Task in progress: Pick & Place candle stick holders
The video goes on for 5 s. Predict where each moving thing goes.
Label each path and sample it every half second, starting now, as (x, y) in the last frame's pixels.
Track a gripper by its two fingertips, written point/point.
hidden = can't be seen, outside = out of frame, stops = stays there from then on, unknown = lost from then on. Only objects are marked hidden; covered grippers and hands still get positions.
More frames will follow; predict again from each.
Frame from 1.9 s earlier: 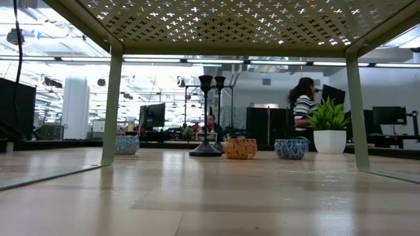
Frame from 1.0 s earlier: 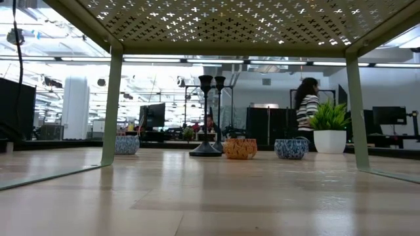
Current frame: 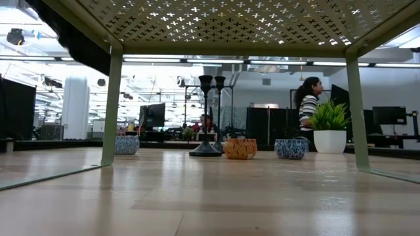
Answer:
left gripper: (113, 77)/(119, 73) (121, 104)/(126, 101) (129, 130)/(133, 128) (131, 136)/(135, 134) (132, 137)/(136, 135) (126, 151)/(128, 147) (130, 148)/(131, 144) outside outside outside outside

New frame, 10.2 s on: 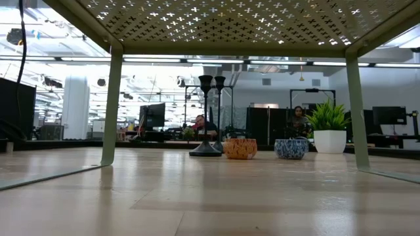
right gripper: outside outside outside outside outside outside (264, 60)/(266, 52) (274, 83)/(275, 75) (262, 89)/(264, 81) (259, 62)/(262, 58) (236, 66)/(240, 63)

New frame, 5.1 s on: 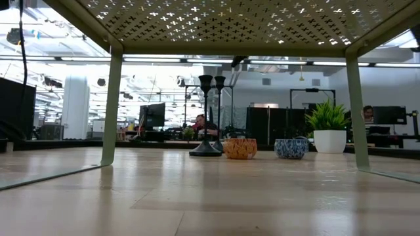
tall black candlestick holder: (219, 115) (219, 115) (219, 115) (219, 115) (219, 115) (219, 115) (223, 112) (239, 76) (277, 39) (320, 59) (343, 138)
right gripper: (232, 66)/(235, 64) (220, 77)/(223, 76) (217, 80)/(220, 79) (217, 81)/(221, 81) (217, 81)/(221, 81) (217, 81)/(221, 81) (222, 79)/(226, 78) (228, 64)/(232, 64) outside outside outside

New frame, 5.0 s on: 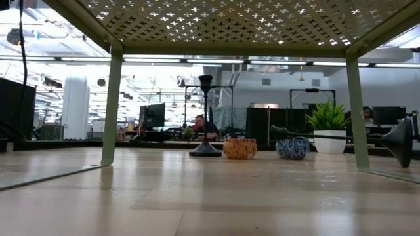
tall black candlestick holder: (343, 138) (342, 138) (342, 138) (339, 128) (335, 112) hidden hidden hidden hidden hidden hidden
right gripper: outside (326, 130)/(330, 127) (326, 141)/(328, 138) (324, 140)/(325, 137) (320, 121)/(324, 118) outside outside outside outside outside outside

